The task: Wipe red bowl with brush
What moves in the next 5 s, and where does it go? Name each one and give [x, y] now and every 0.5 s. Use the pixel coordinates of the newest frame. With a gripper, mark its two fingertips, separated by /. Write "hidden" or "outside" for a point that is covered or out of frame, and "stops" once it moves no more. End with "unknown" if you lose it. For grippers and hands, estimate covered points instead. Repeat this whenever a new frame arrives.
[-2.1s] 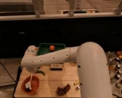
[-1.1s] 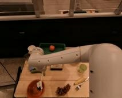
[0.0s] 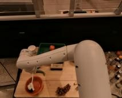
red bowl: [34, 85] [35, 86] [36, 86] [36, 86] [36, 87] [36, 87] [37, 86] [35, 87] [36, 89] stops
white dish brush: [32, 84] [38, 82] [38, 82] [34, 84] [39, 84] [38, 80] [34, 82] [36, 85] [41, 84] [36, 82] [33, 80]
robot's right gripper: [34, 74]/[33, 74] [42, 73]/[41, 72] [39, 69]/[38, 69] [34, 73]/[33, 73] [42, 75]/[41, 74] [42, 70]/[41, 70] [34, 72]/[33, 72] [38, 76]/[37, 76] [45, 75]/[44, 75] [39, 72]/[38, 72] [36, 71]/[35, 71]

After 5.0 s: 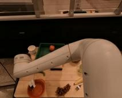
white dish brush: [33, 80] [32, 79] [33, 77] [35, 76] stops
robot's right gripper: [36, 71]/[35, 71] [36, 69]/[35, 69] [40, 67]/[39, 67] [42, 66]/[41, 65] stops

